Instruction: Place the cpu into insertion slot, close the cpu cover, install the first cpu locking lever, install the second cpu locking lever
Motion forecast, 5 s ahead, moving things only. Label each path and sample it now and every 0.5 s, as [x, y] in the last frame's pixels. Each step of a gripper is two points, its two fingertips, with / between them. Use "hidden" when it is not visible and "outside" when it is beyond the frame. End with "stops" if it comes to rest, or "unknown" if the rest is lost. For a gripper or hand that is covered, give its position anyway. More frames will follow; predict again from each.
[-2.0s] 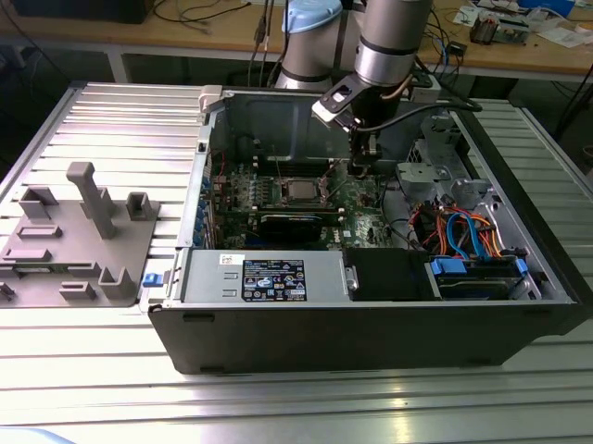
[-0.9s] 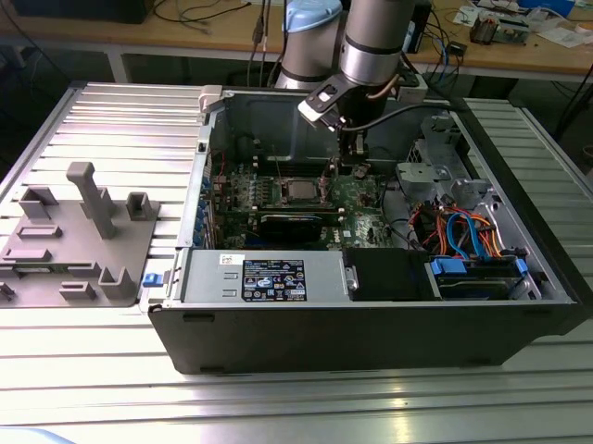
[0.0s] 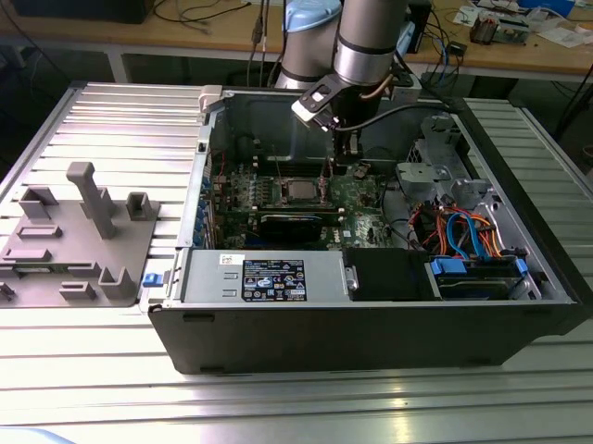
metal CPU socket cover: [324, 179] [323, 179] [315, 183] [303, 191] stops
gripper: [338, 172]/[338, 172] [333, 172]/[333, 172] [321, 175]/[321, 175] [319, 175]/[319, 175] [318, 175]/[318, 175] [315, 176]/[315, 176] [312, 176]/[312, 176] [310, 176]/[310, 176] stops

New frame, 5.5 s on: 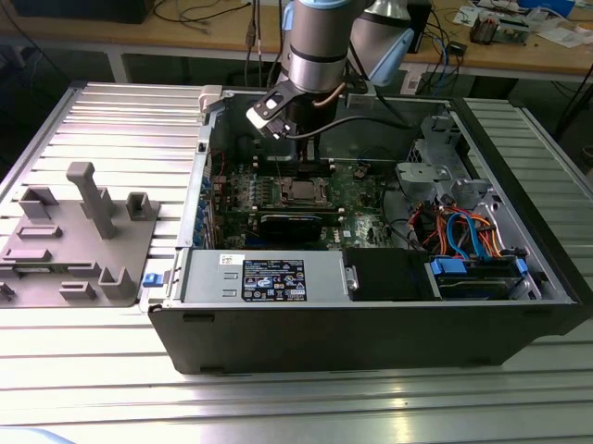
gripper: [302, 177]/[302, 177] [300, 179]/[300, 179] [297, 183]/[297, 182] [294, 187]/[294, 187] [293, 189]/[293, 189] [293, 190]/[293, 189] [298, 188]/[298, 188] [300, 188]/[300, 188] [303, 188]/[302, 188] stops

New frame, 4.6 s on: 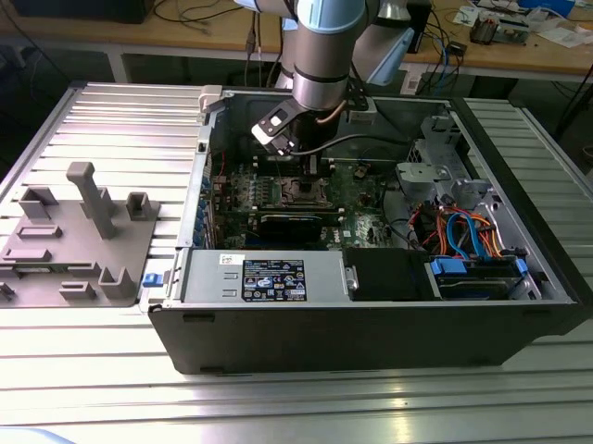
gripper: [304, 188]/[304, 188] [306, 188]/[306, 188] [307, 188]/[307, 188] [308, 188]/[308, 188] [311, 188]/[311, 188] [313, 188]/[313, 188] [313, 185]/[313, 185] [314, 181]/[314, 181] [314, 178]/[314, 178] [315, 175]/[315, 174] [315, 171]/[315, 171]

